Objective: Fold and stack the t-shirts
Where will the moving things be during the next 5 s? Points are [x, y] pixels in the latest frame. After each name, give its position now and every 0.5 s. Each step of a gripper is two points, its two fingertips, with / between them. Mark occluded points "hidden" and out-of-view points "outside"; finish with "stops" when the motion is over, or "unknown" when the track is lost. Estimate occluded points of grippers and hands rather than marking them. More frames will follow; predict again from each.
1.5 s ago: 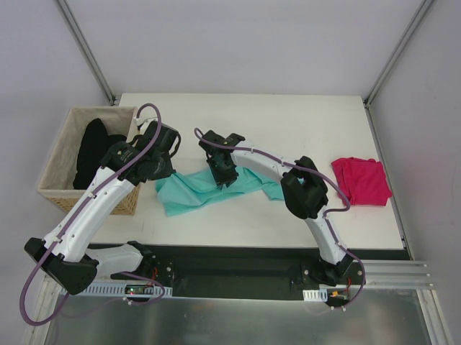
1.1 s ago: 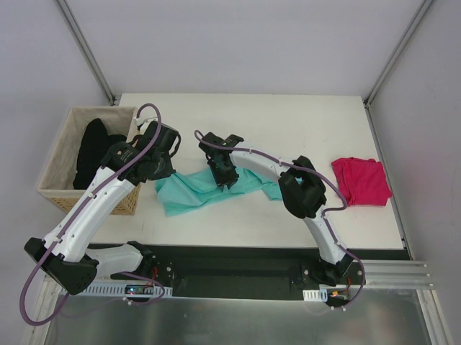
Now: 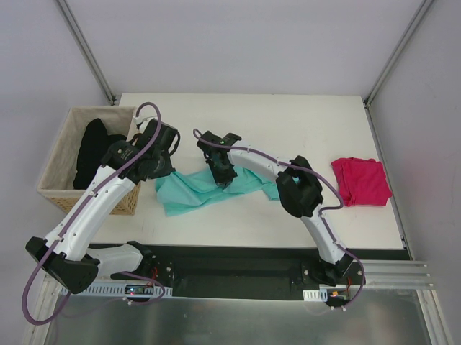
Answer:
teal t-shirt: [226, 180] [226, 179] [227, 175] [229, 159] [231, 146] [235, 123] [233, 115] [231, 115] [228, 121] [225, 125] [223, 125]
robot's left gripper: [162, 169]/[163, 169] [163, 166]/[164, 166] [159, 156]/[160, 156] [146, 139]/[147, 139] [137, 123]/[138, 122] [128, 107]/[128, 107] [111, 91]/[111, 91] [104, 88]/[105, 88] [95, 99]/[96, 99] [101, 102]/[102, 101] [99, 103]/[100, 103]
robot's right gripper: [224, 188]/[224, 188] [228, 176]/[228, 176] [261, 131]/[261, 131] [307, 94]/[307, 94] [329, 70]/[329, 70] [350, 49]/[350, 49] [360, 41]/[360, 41] [374, 35]/[374, 35] [362, 48]/[362, 48] [366, 45]/[366, 45] [361, 44]/[361, 44]

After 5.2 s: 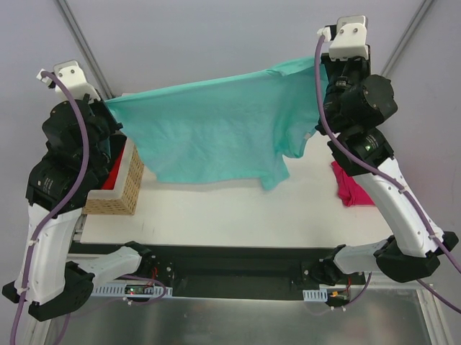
teal t-shirt: [221, 125] [215, 131] [217, 136] [213, 139] [216, 142] [217, 145] [216, 147] [211, 151] [213, 148] [217, 144] [218, 143]
robot's left gripper: [96, 104]/[97, 104] [89, 109]/[90, 108] [94, 119]/[95, 119] [92, 124]/[93, 123] [91, 127]/[92, 127] [92, 129]/[92, 129] [92, 131]/[93, 131] [94, 131]/[94, 131] [110, 125]/[111, 124] [119, 115]/[120, 115] [126, 112]/[127, 112]
robot's right gripper: [361, 45]/[361, 45] [361, 49]/[361, 49] [360, 58]/[360, 58] [357, 64]/[357, 64] [361, 64]/[361, 64] [365, 67]/[365, 67] [359, 68]/[359, 68] [327, 63]/[327, 63] [307, 51]/[307, 51] [296, 46]/[296, 46] [297, 64]/[297, 64]

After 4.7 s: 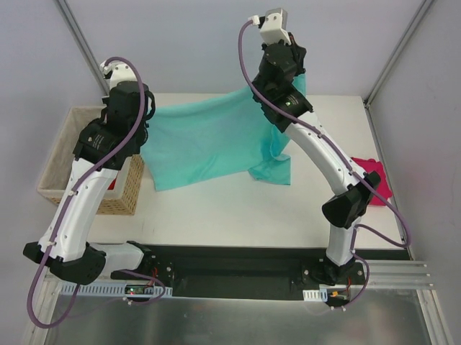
robot's left gripper: [123, 113]/[124, 113] [129, 113]/[130, 113] [143, 112]/[143, 112] [144, 106]/[144, 106] [142, 101]/[143, 101] [137, 100]/[150, 97] [139, 98]/[150, 96] [122, 99]/[133, 96] [122, 113]/[133, 110] [127, 114]/[137, 112] [130, 117]/[140, 115]
robot's right gripper: [303, 49]/[303, 49] [299, 71]/[299, 71] [295, 74]/[295, 74] [285, 77]/[285, 77] [288, 75]/[288, 75] [283, 78]/[299, 76] [296, 79]/[300, 78] [302, 102]/[302, 102] [298, 148]/[298, 148] [286, 169]/[286, 169] [280, 175]/[280, 175]

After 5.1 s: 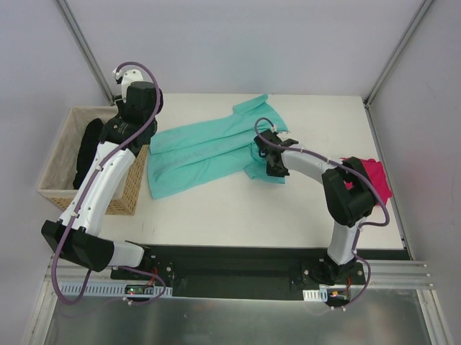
teal t-shirt: [218, 149] [218, 149] [222, 152] [226, 156] [230, 159] [231, 160] [231, 160] [231, 160] [233, 163] stops
robot's left gripper: [130, 117]/[140, 115] [127, 117]/[138, 115] [132, 117]/[142, 114] [134, 120]/[144, 118] [134, 125]/[144, 122] [135, 128]/[145, 125] [135, 128]/[145, 125] [130, 127]/[141, 125] [130, 129]/[141, 127] [130, 131]/[141, 129] [136, 133]/[151, 131]
robot's right gripper: [279, 175]/[279, 175] [281, 174]/[281, 174] [285, 182]/[285, 182] [293, 194]/[293, 194] [292, 207]/[292, 207] [296, 214]/[296, 214] [287, 202]/[287, 202] [284, 204]/[284, 204] [283, 213]/[283, 213] [282, 217]/[283, 217] [269, 174]/[283, 176]

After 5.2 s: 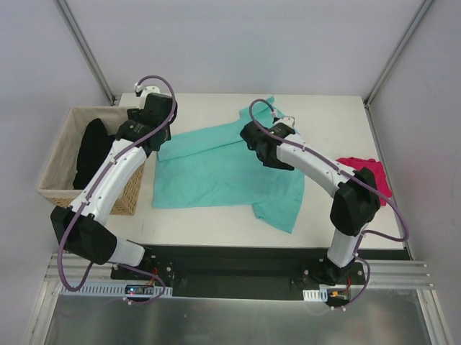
robot's left gripper: [138, 134]/[156, 132] [150, 136]/[165, 135] [152, 143]/[167, 142] [157, 136]/[170, 134] [152, 142]/[164, 140] [156, 148]/[167, 145] [163, 141]/[164, 140] [160, 139]/[161, 138] [160, 127]/[160, 127] [157, 127]/[157, 127] [151, 128]/[164, 122]
robot's right gripper: [279, 163]/[292, 165] [288, 146]/[302, 149] [288, 150]/[301, 152] [296, 148]/[310, 151] [297, 147]/[310, 149] stops

